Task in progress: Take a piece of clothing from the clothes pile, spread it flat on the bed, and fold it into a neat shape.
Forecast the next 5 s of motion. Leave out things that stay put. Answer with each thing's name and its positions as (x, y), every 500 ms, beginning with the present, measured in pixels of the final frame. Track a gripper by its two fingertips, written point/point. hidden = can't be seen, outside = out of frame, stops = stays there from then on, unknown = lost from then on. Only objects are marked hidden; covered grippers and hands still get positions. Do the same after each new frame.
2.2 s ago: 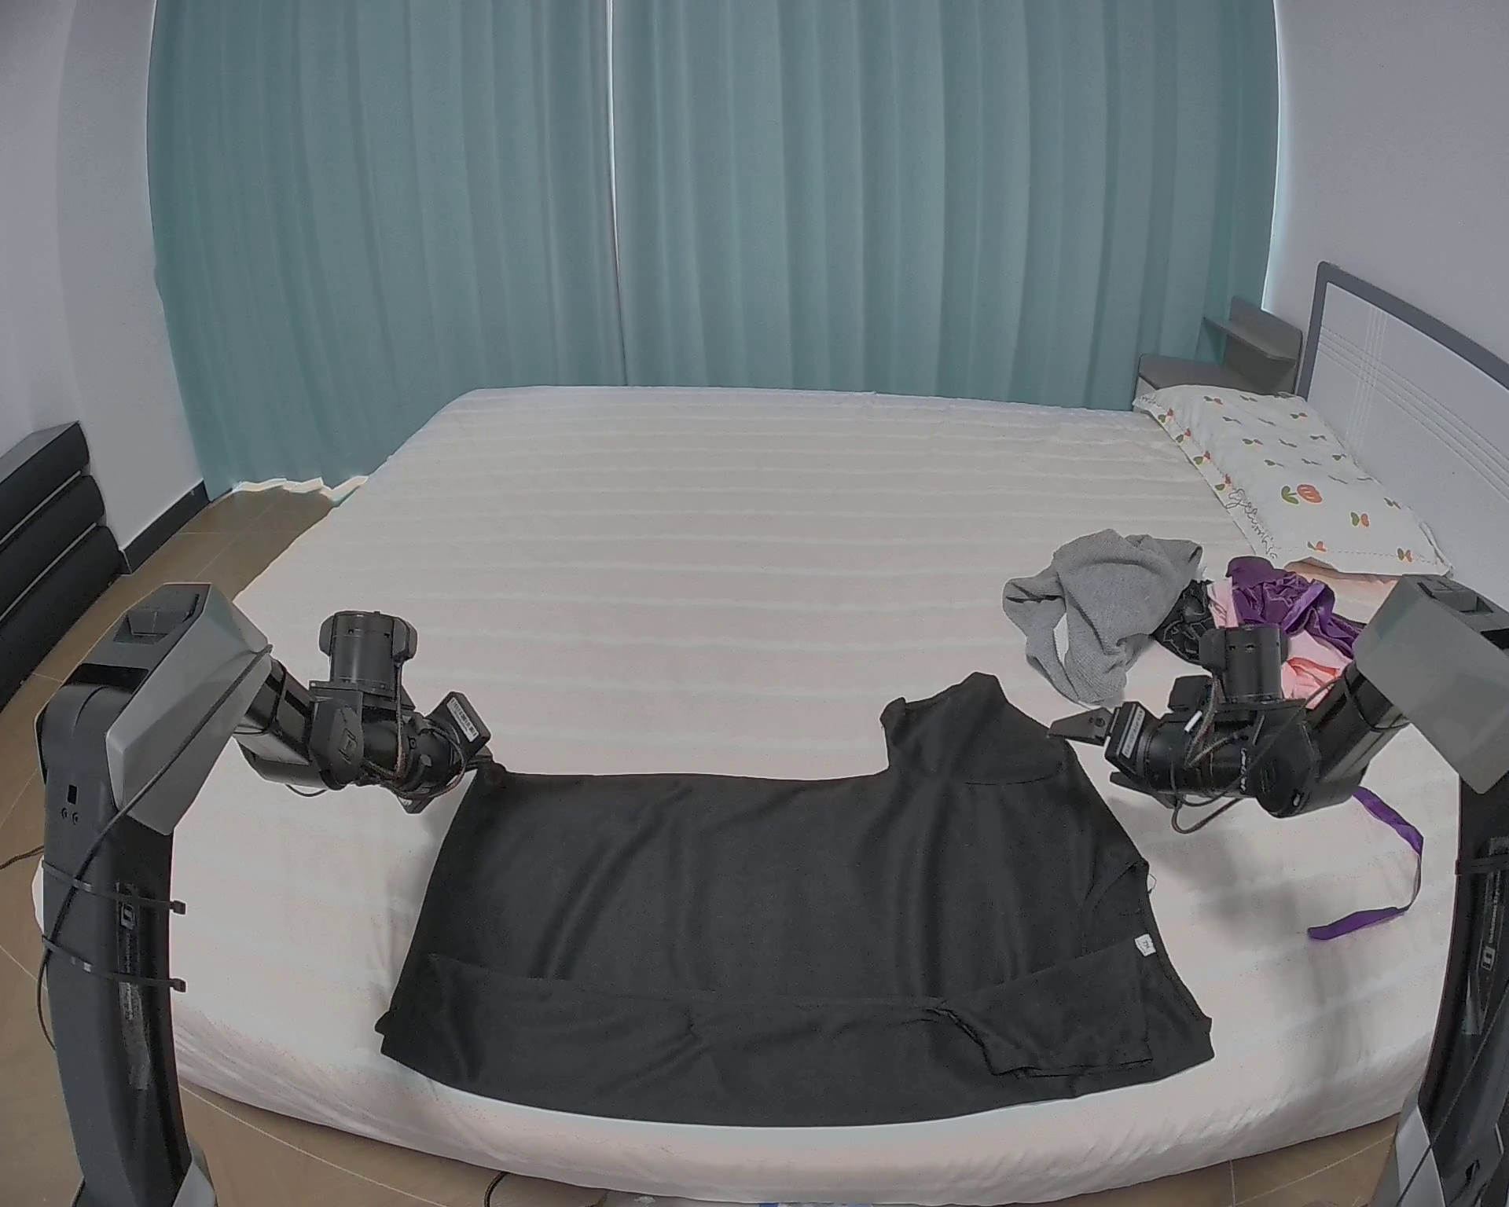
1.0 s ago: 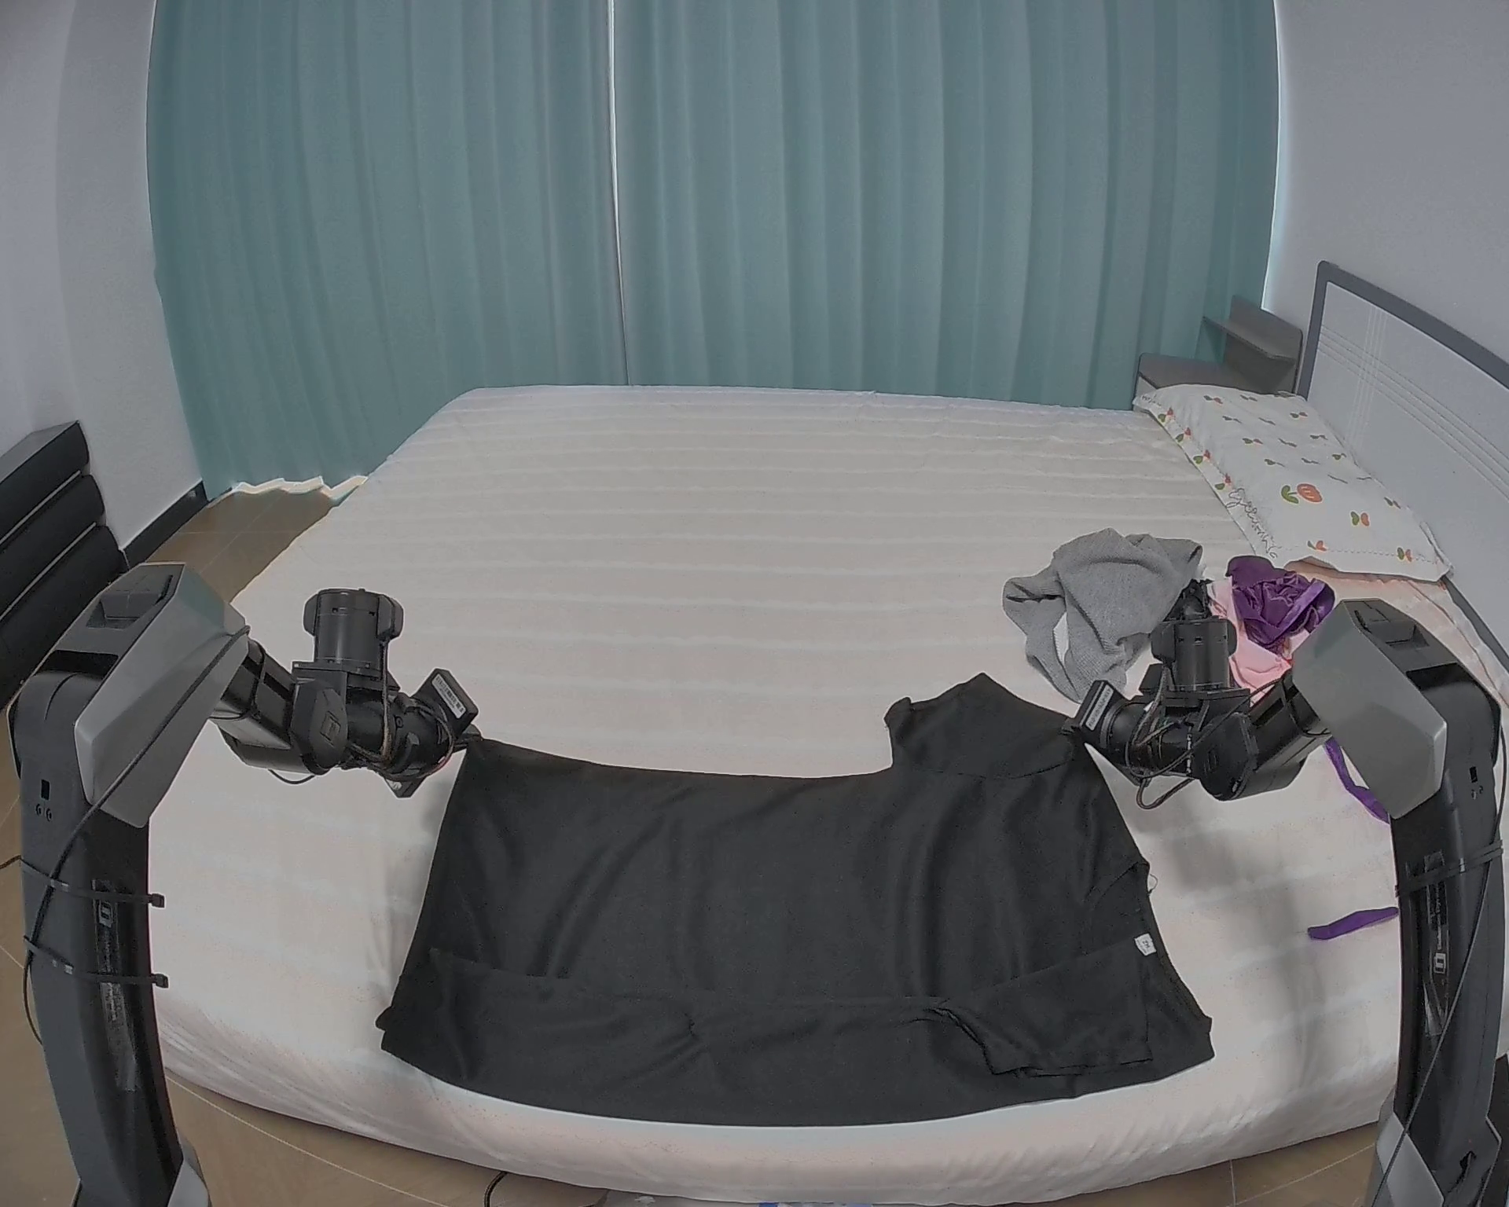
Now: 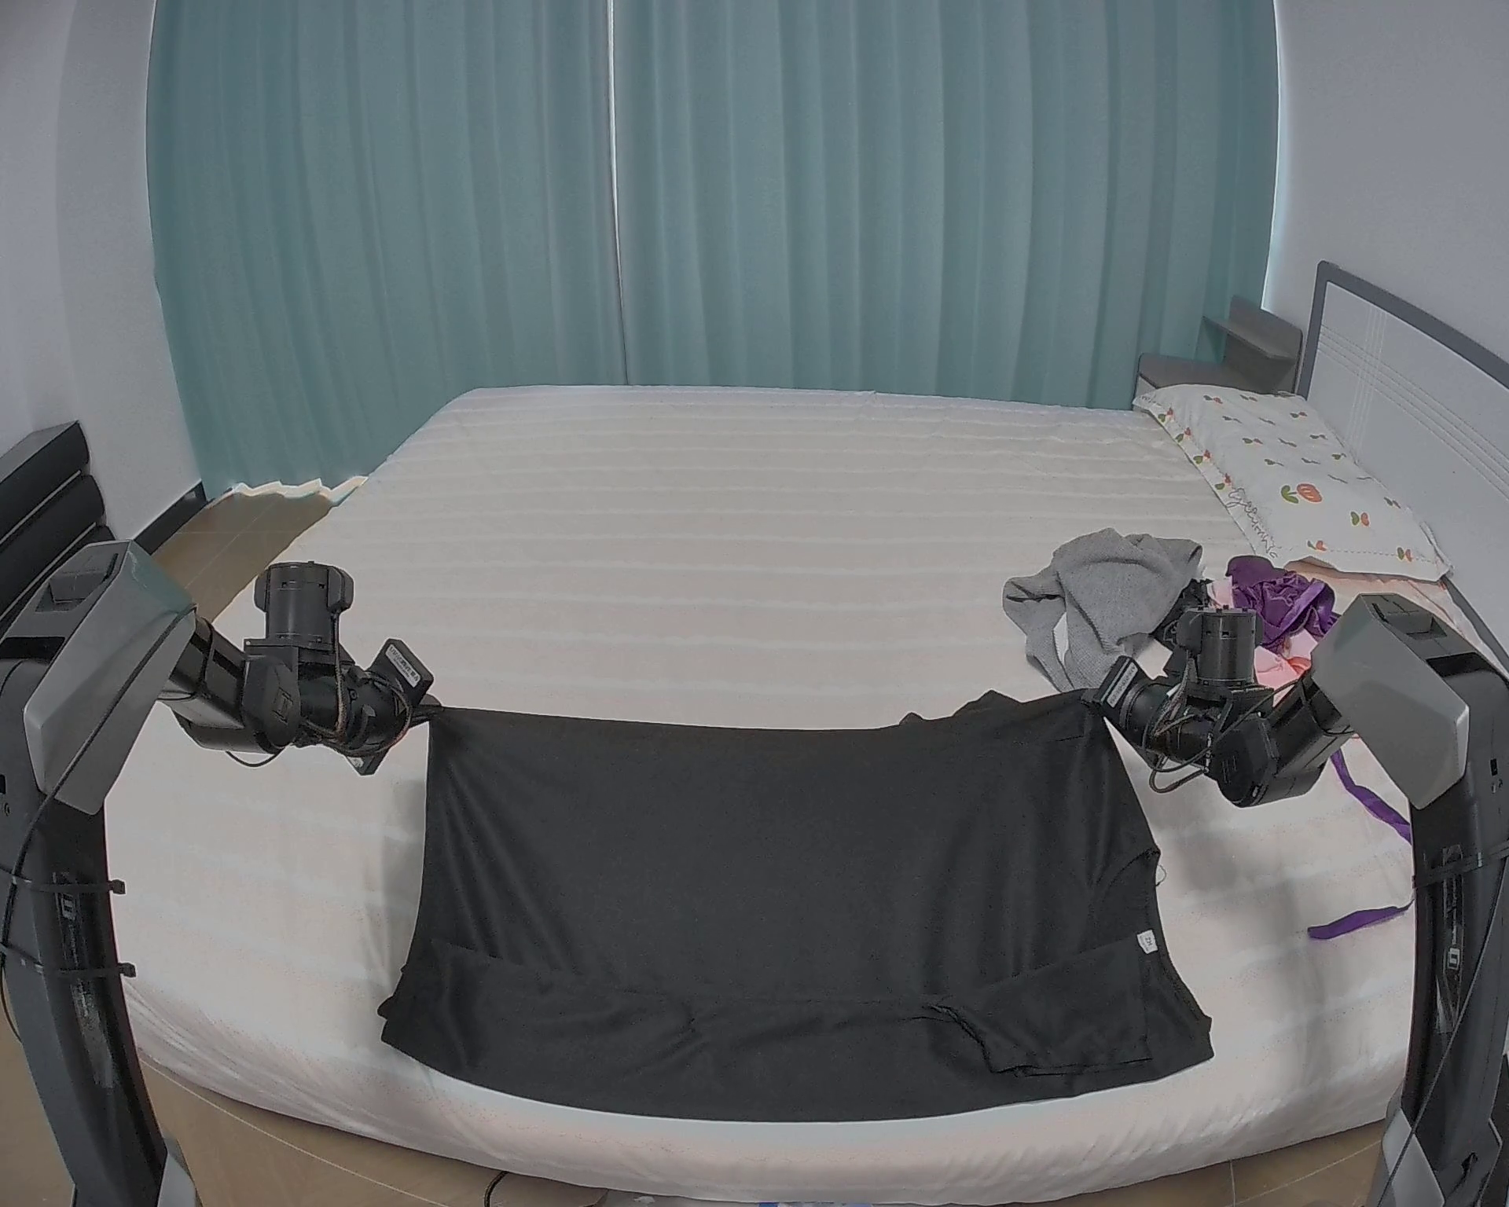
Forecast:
black T-shirt: (795, 901) (795, 910) (790, 908) (795, 933) (801, 960) (804, 976) stops
robot's left gripper: (432, 713)/(435, 709) (430, 730)/(433, 725) (427, 720)/(430, 715) (427, 769)/(430, 765) (415, 838)/(419, 834) (407, 880)/(411, 877) (398, 912)/(402, 909) (377, 965)/(449, 918) (379, 894)/(451, 833) (422, 876)/(477, 830) (429, 862)/(433, 859)
robot's right gripper: (1091, 700)/(1094, 703) (1099, 728)/(1102, 731) (1108, 719)/(1111, 722) (1116, 760)/(1119, 763) (1131, 834)/(1134, 836) (1144, 866)/(1147, 869) (1152, 900)/(1155, 902) (1123, 906)/(1164, 930) (1112, 828)/(1165, 877) (1106, 821)/(1156, 874) (1110, 834)/(1148, 874)

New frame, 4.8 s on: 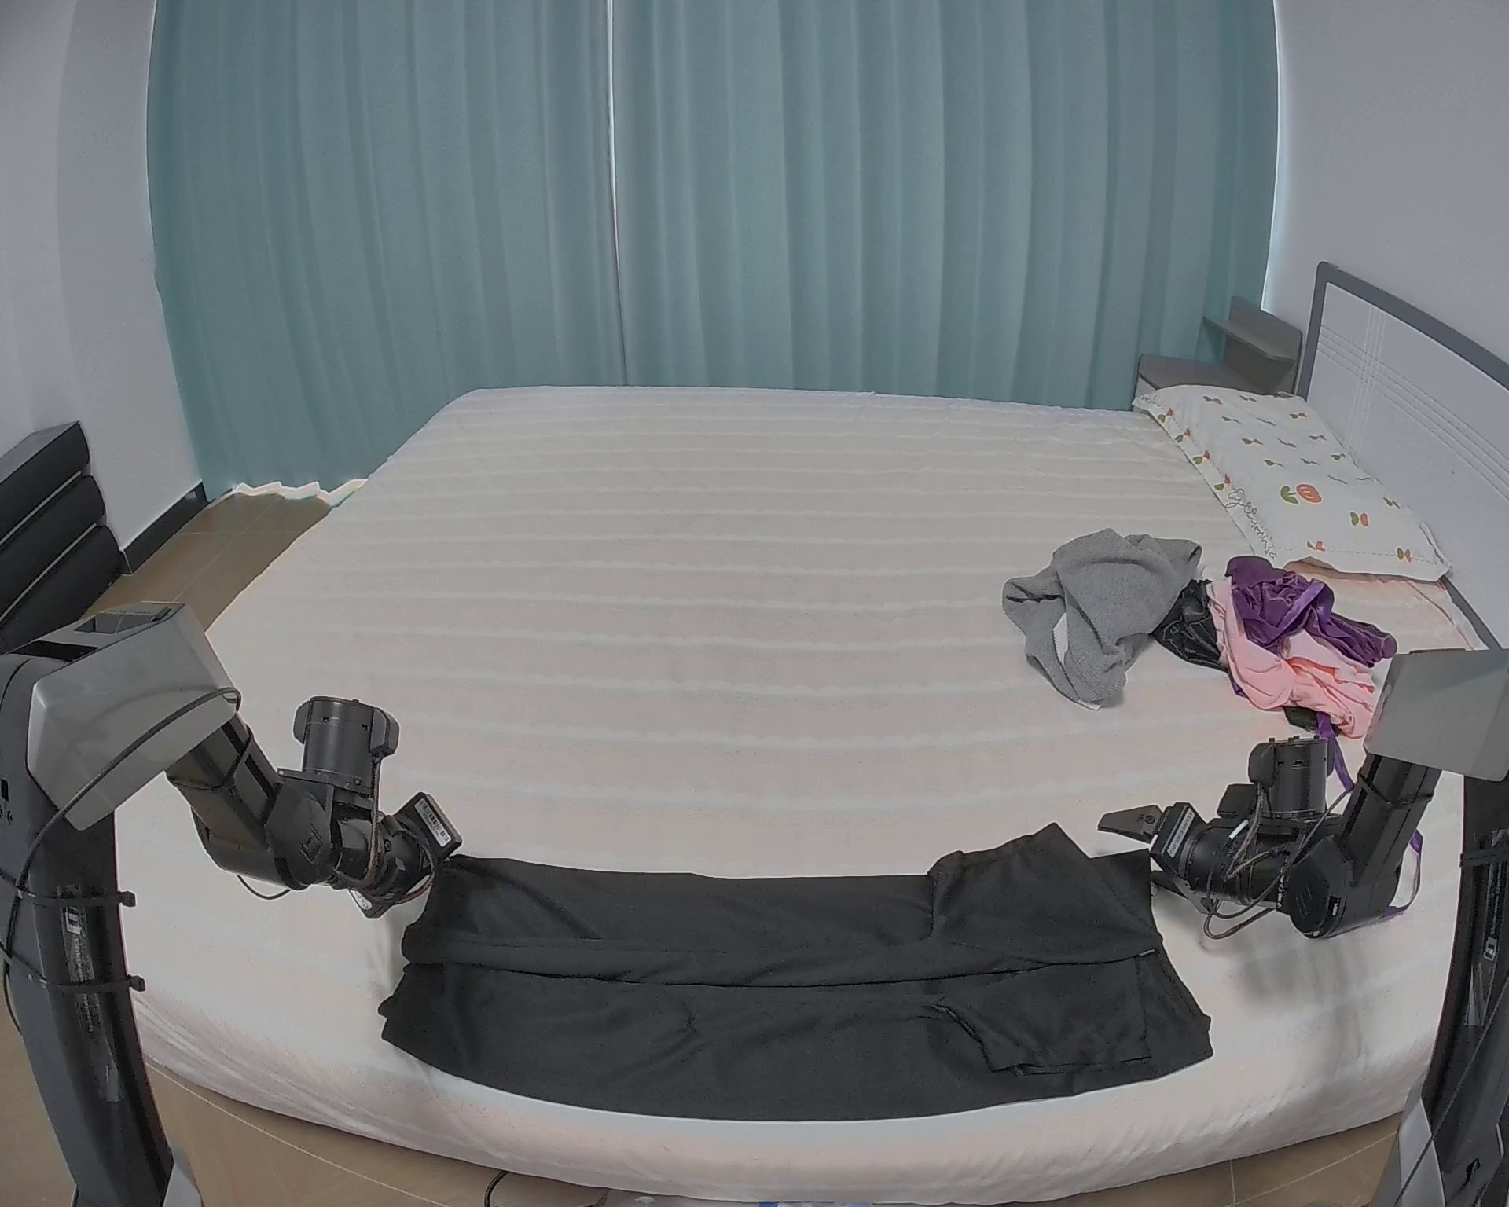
robot's left gripper: (440, 865)/(444, 861) (427, 860)/(431, 856) (424, 856)/(429, 851) (397, 886)/(460, 818) (402, 885)/(463, 814) (403, 885)/(463, 813) (398, 889)/(459, 817) (395, 892)/(454, 818) (398, 916)/(465, 848) (414, 920)/(486, 857) (398, 959)/(472, 895)
robot's right gripper: (1105, 825)/(1154, 878) (1130, 851)/(1134, 856) (1146, 849)/(1150, 853) (1130, 779)/(1168, 835) (1098, 830)/(1137, 872) (1082, 878)/(1118, 903) (1120, 907)/(1123, 909) (1135, 929)/(1137, 930) (1117, 905)/(1164, 931) (1126, 869)/(1168, 906) (1127, 866)/(1169, 903)

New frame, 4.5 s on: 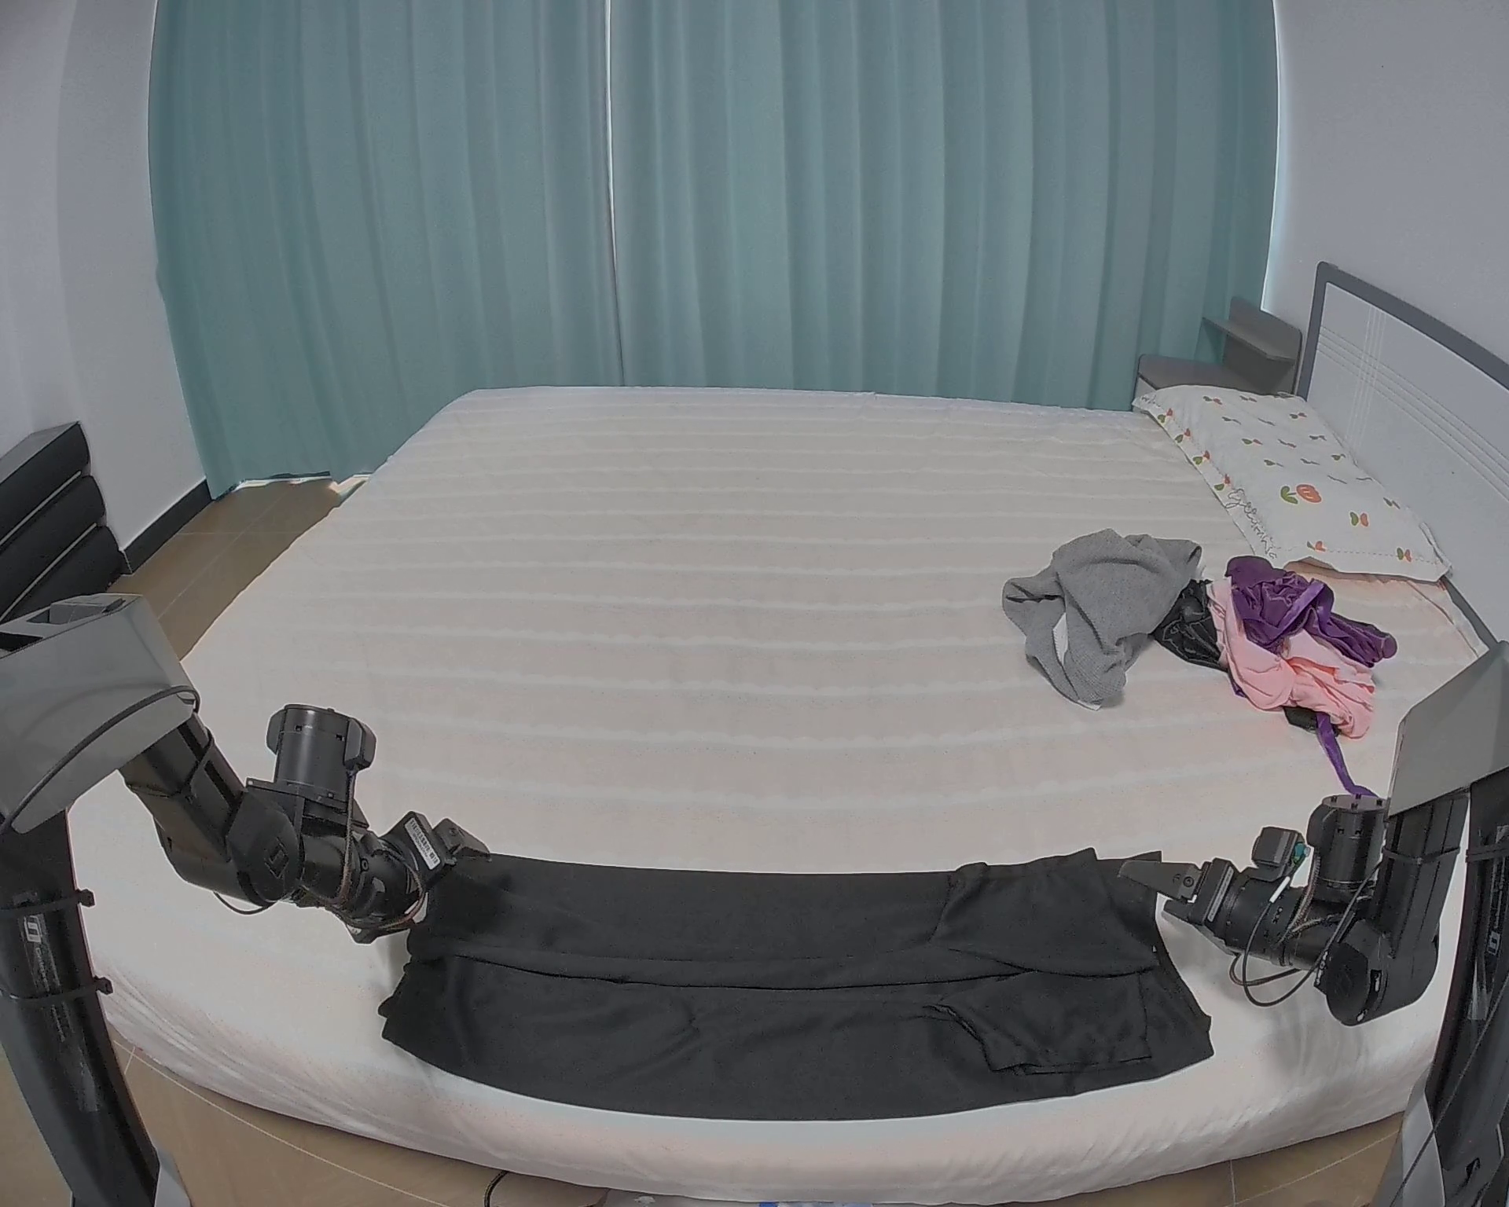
black T-shirt: (802, 985) (801, 966) (800, 946) stops
robot's left gripper: (414, 920)/(486, 857) (398, 959)/(472, 895) (396, 967)/(472, 904) (397, 975)/(471, 913) (398, 985)/(453, 935) (403, 981)/(407, 977) (395, 997)/(400, 993) (360, 997)/(428, 932) (388, 907)/(457, 840) (403, 906)/(471, 842) (402, 922)/(470, 858)
robot's right gripper: (1126, 869)/(1168, 906) (1127, 866)/(1169, 903) (1129, 865)/(1171, 901) (1129, 865)/(1171, 901) (1128, 865)/(1170, 902) (1128, 866)/(1170, 902) (1128, 866)/(1170, 902) (1127, 866)/(1169, 902) (1129, 863)/(1171, 899) (1106, 859)/(1153, 899) (1103, 847)/(1157, 902)

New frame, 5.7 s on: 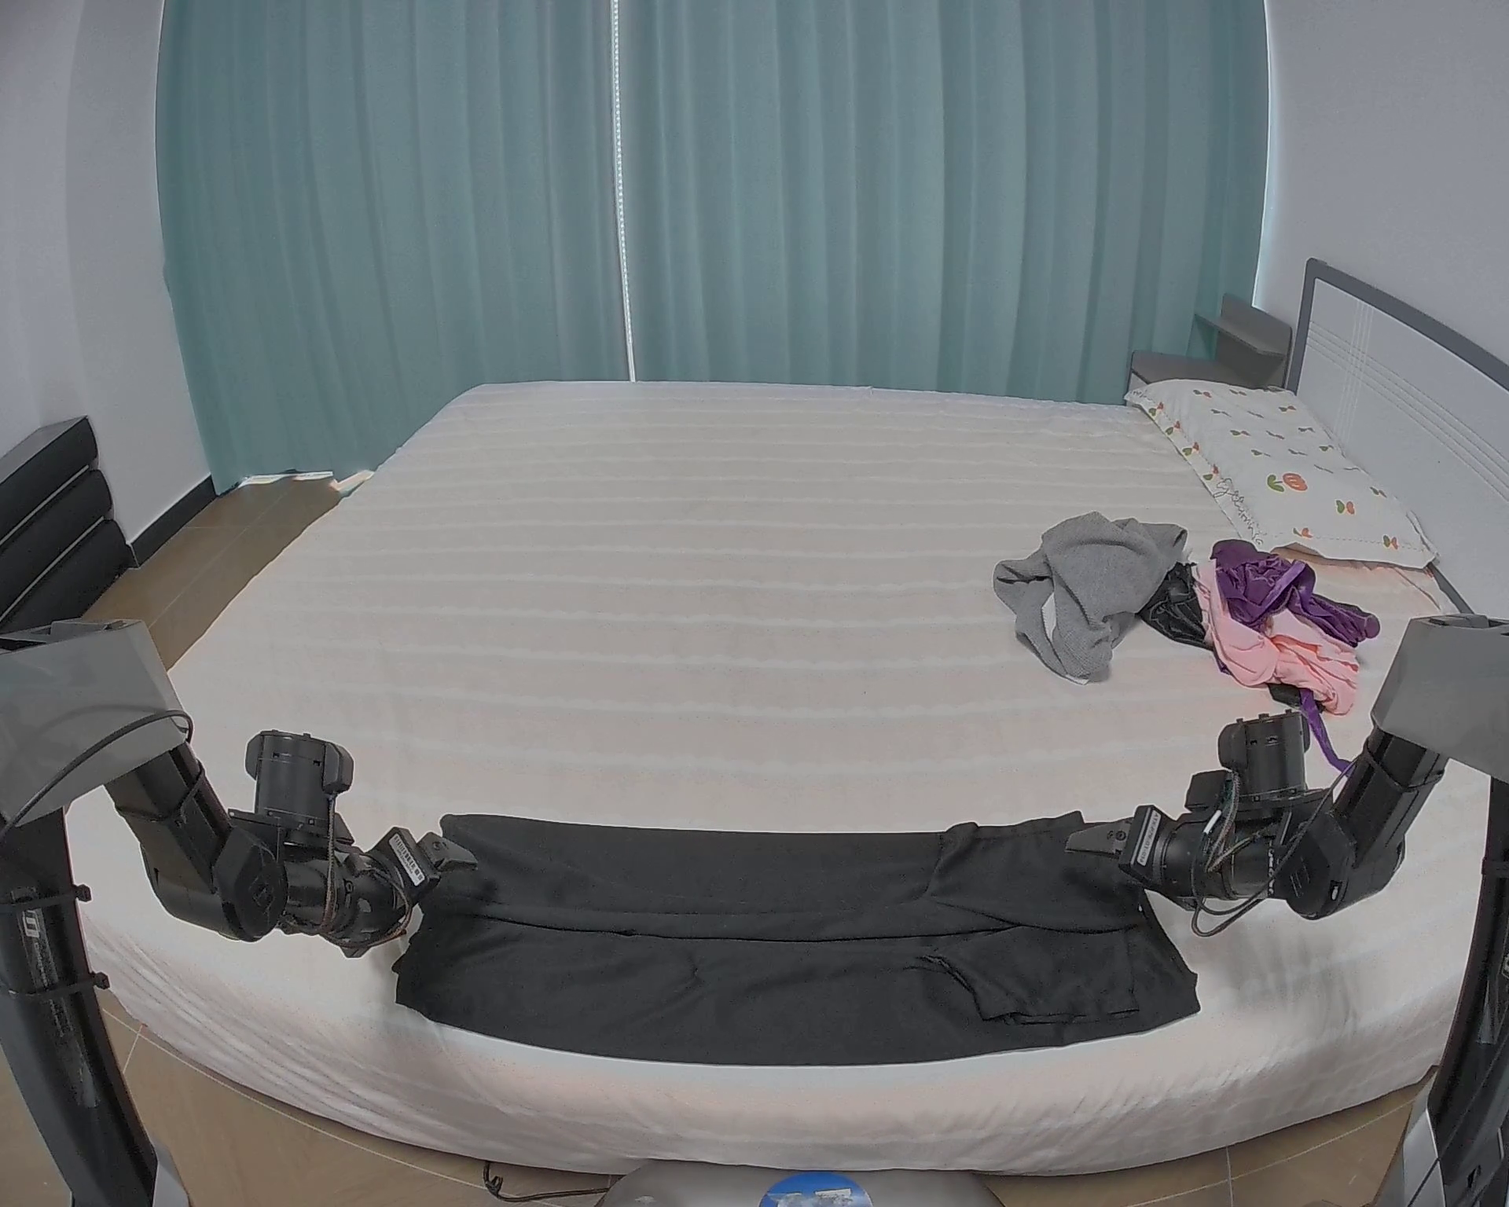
black T-shirt: (799, 938) (799, 938) (799, 938) (799, 938) (799, 938) (799, 938) (799, 938) (799, 938) (799, 933) (797, 919) (795, 905)
robot's left gripper: (402, 928)/(470, 865) (402, 929)/(470, 866) (402, 929)/(470, 866) (402, 929)/(470, 866) (402, 928)/(470, 865) (403, 906)/(477, 851) (425, 907)/(509, 879) (441, 924)/(514, 904) (469, 918)/(476, 915) (469, 910)/(476, 908) (478, 879)/(484, 876)
robot's right gripper: (1071, 846)/(1123, 877) (1102, 871)/(1106, 873) (1072, 856)/(1130, 888) (1086, 883)/(1111, 896) (1108, 904)/(1124, 912) (1100, 841)/(1157, 885) (1102, 841)/(1158, 886) (1102, 845)/(1157, 890) (1107, 839)/(1162, 885) (1122, 822)/(1173, 873) (1126, 806)/(1175, 860)

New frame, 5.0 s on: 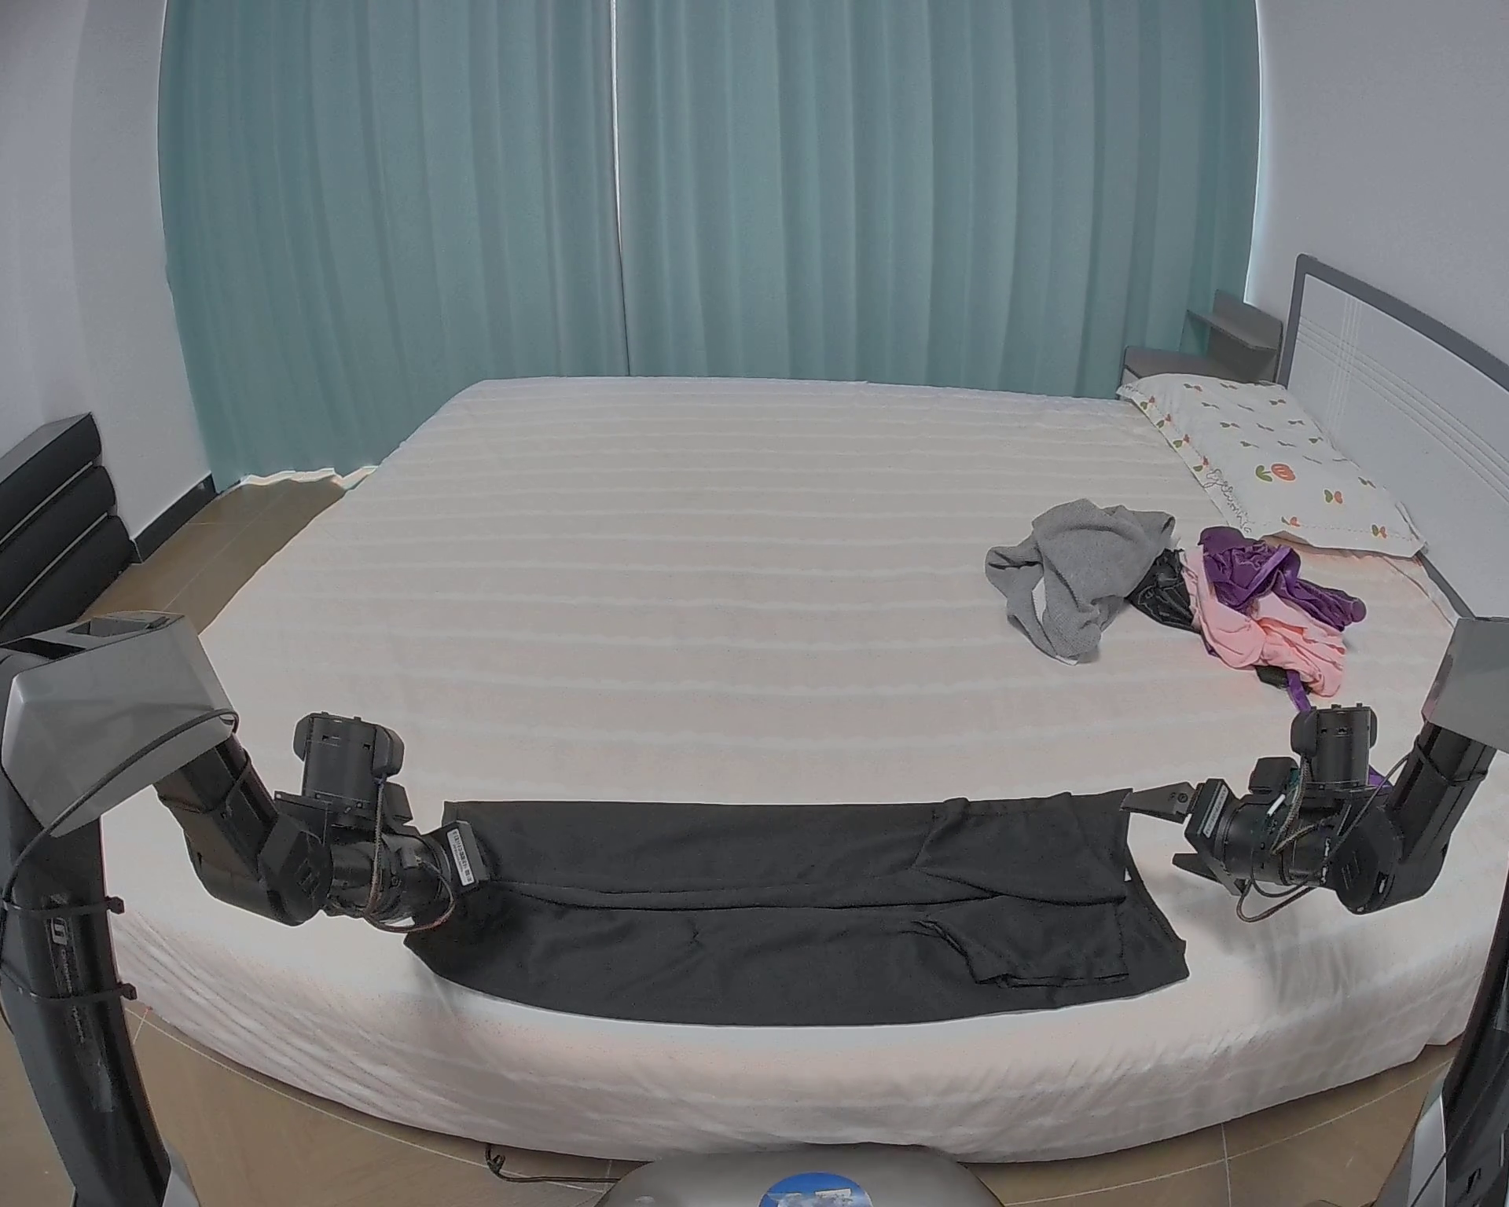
black T-shirt: (795, 905) (764, 910) (724, 912) (663, 919) (640, 926) (641, 933) (640, 938) (663, 938) (740, 940) (818, 945) (889, 950)
robot's left gripper: (478, 879)/(484, 876) (495, 860)/(502, 857) (548, 840)/(556, 837) (647, 829)/(657, 826) (721, 860)/(758, 850) (692, 871)/(806, 824) (544, 916)/(631, 841) (520, 913)/(595, 824) (506, 907)/(577, 816) (505, 917)/(576, 826) (504, 919)/(575, 829)
robot's right gripper: (1126, 806)/(1175, 860) (1122, 811)/(1172, 864) (1121, 813)/(1171, 867) (1116, 817)/(1167, 870) (1113, 822)/(1164, 874) (1108, 827)/(1160, 878) (1057, 838)/(1122, 881) (972, 867)/(1058, 897) (865, 853)/(966, 875) (783, 856)/(892, 874) (814, 875)/(918, 901)

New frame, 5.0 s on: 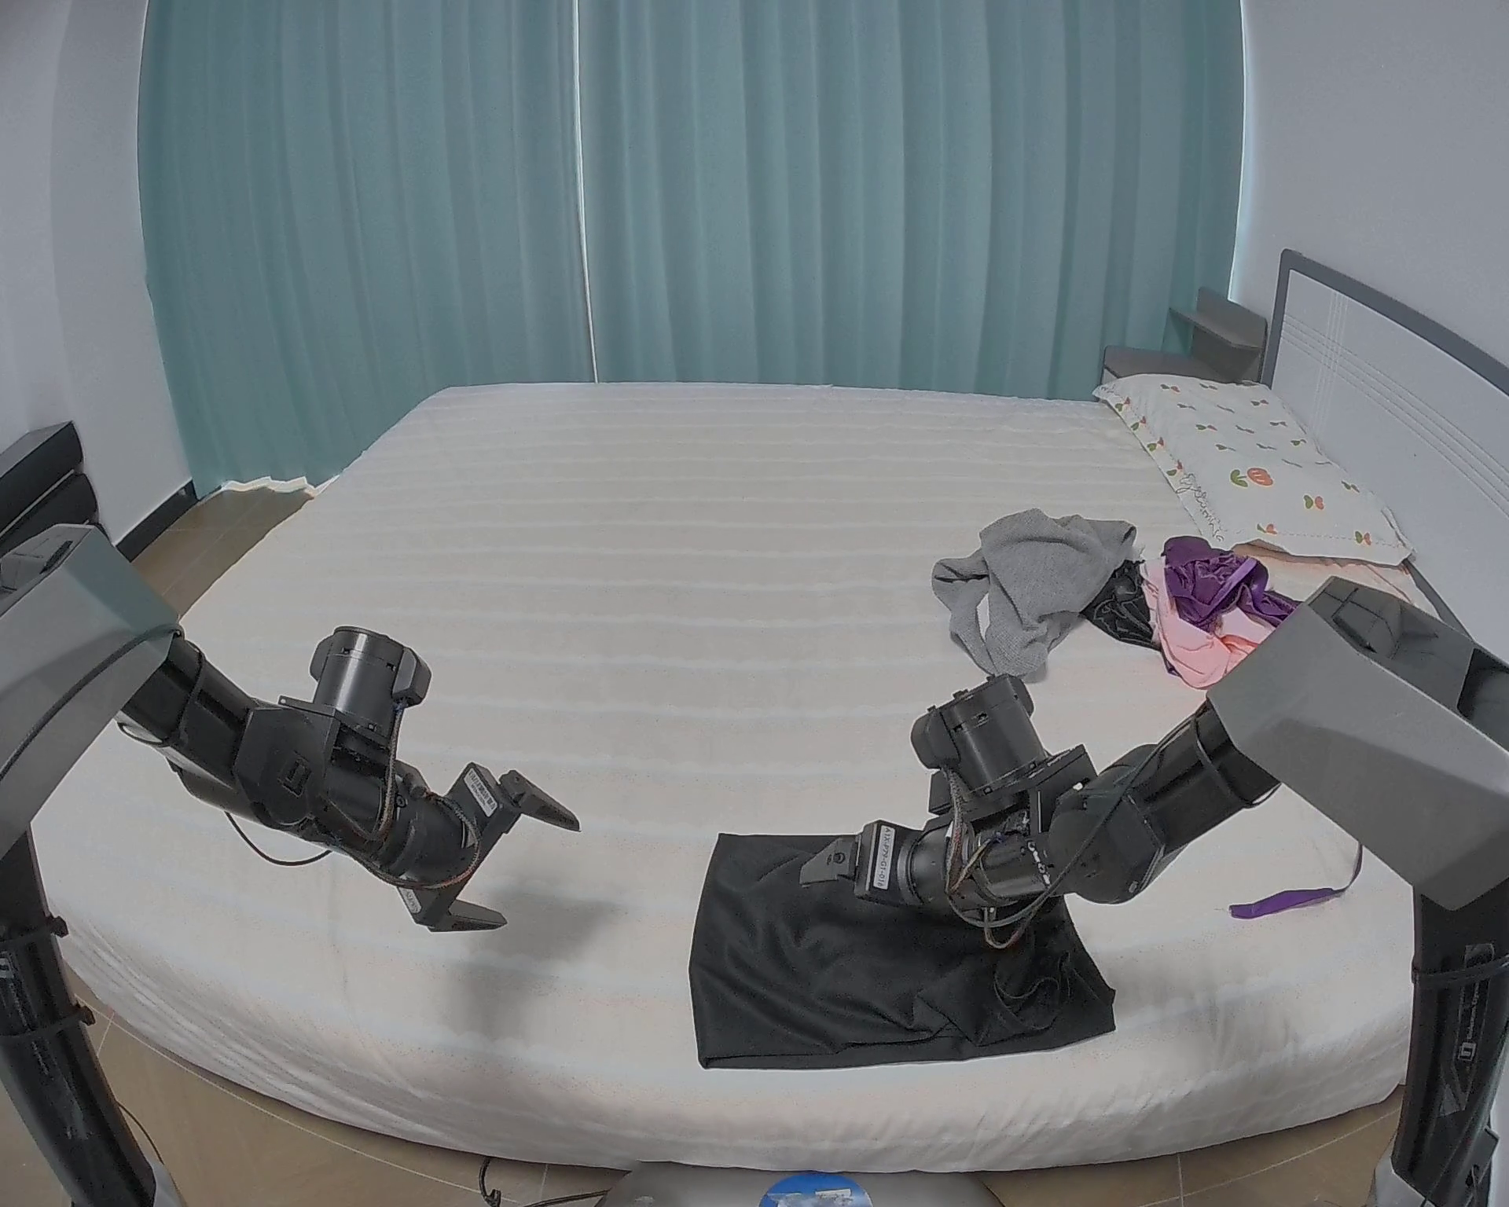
robot's right gripper: (814, 875)/(918, 901) (960, 838)/(1054, 866) (981, 816)/(1059, 845) (955, 846)/(1037, 873) (974, 839)/(1004, 852) (1041, 825)/(1044, 827) (1020, 810)/(1085, 850) (989, 888)/(1064, 912) (968, 958)/(1048, 953) (1062, 973)/(1066, 972) (1119, 990)/(1123, 990)

